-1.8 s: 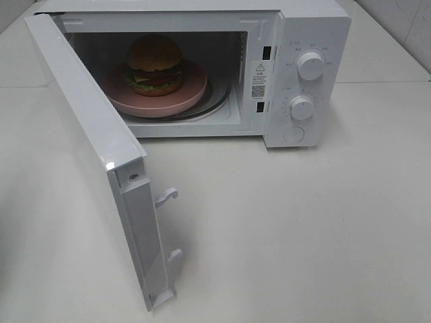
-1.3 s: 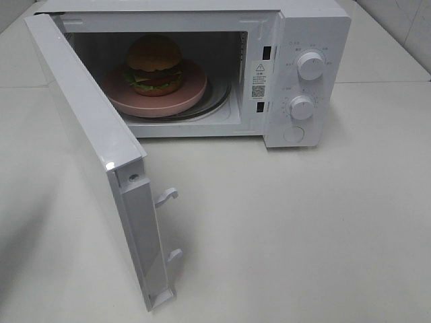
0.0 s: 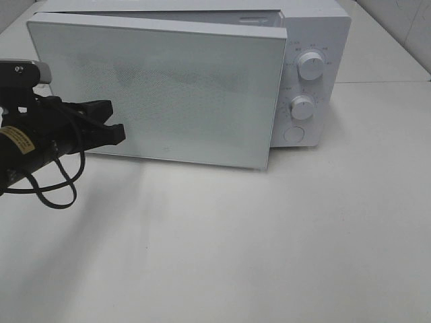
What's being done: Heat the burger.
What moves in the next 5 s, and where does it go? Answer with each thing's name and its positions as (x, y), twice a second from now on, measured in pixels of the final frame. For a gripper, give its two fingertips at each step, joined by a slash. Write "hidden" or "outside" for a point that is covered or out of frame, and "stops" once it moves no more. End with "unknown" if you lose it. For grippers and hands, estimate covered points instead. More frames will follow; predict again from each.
white microwave door: (164, 96) (165, 89) (166, 85) stops
left gripper: (106, 106)/(110, 108) (148, 87)/(153, 89) (185, 81)/(190, 83) (220, 71)/(225, 73) (223, 74)/(229, 75) (164, 109)/(171, 105) (128, 131)/(136, 122) outside outside outside outside

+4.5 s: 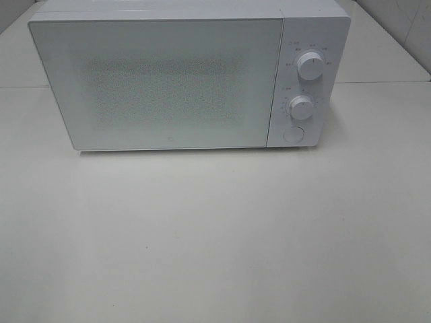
right gripper: outside outside outside outside outside outside (409, 63)/(430, 57) (382, 83)/(428, 77) (327, 112)/(379, 110) (312, 106)/(363, 106) (287, 114)/(335, 114)

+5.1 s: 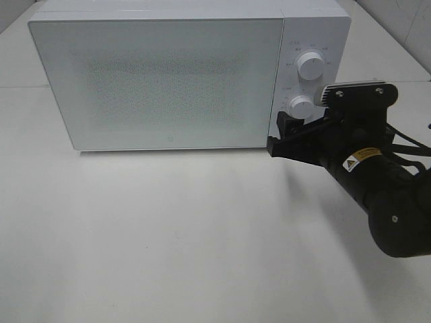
right gripper: (281, 117)/(328, 117) (278, 111)/(323, 111) (287, 104)/(329, 104) (284, 107)/(323, 107) (283, 109)/(320, 109) (286, 109)/(316, 109) (293, 102)/(305, 115) (300, 96)/(296, 120) (302, 96)/(293, 120) (302, 96)/(293, 120) (301, 96)/(291, 124)

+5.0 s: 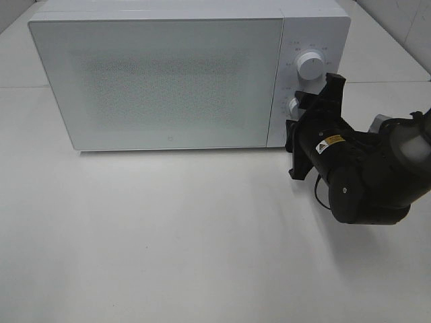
right gripper: (301, 96)/(291, 124) (300, 96)/(287, 133) (305, 93)/(290, 132) (308, 95)/(295, 136) (312, 87)/(313, 121) (313, 86)/(326, 109) (300, 121)/(308, 130) (356, 141)/(361, 148) outside outside outside

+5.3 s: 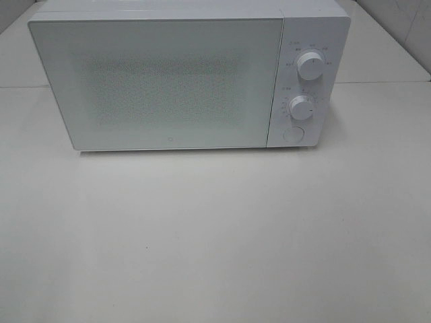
right gripper: outside outside outside outside outside outside outside outside (414, 92)/(419, 88) (368, 124)/(372, 119) (336, 147)/(340, 142)

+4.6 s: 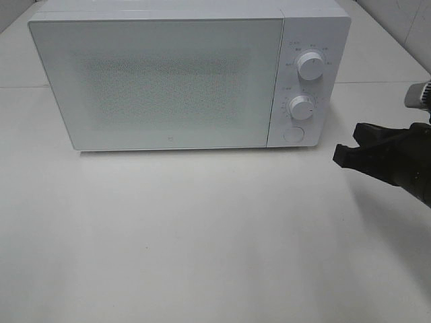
white microwave door: (166, 85) (166, 85) (166, 85) (166, 85) (166, 85) (166, 85) (166, 85) (166, 85) (166, 85) (165, 90) (164, 97)
right gripper: (356, 132)/(360, 127) (330, 150)/(334, 145) (306, 135)/(310, 129) (292, 133)/(294, 128) (283, 136)/(284, 132) (290, 139)/(291, 134) (296, 137)/(297, 133) (296, 138)/(296, 133) (290, 138)/(291, 133) (287, 137)/(288, 133) (287, 137)/(288, 132)

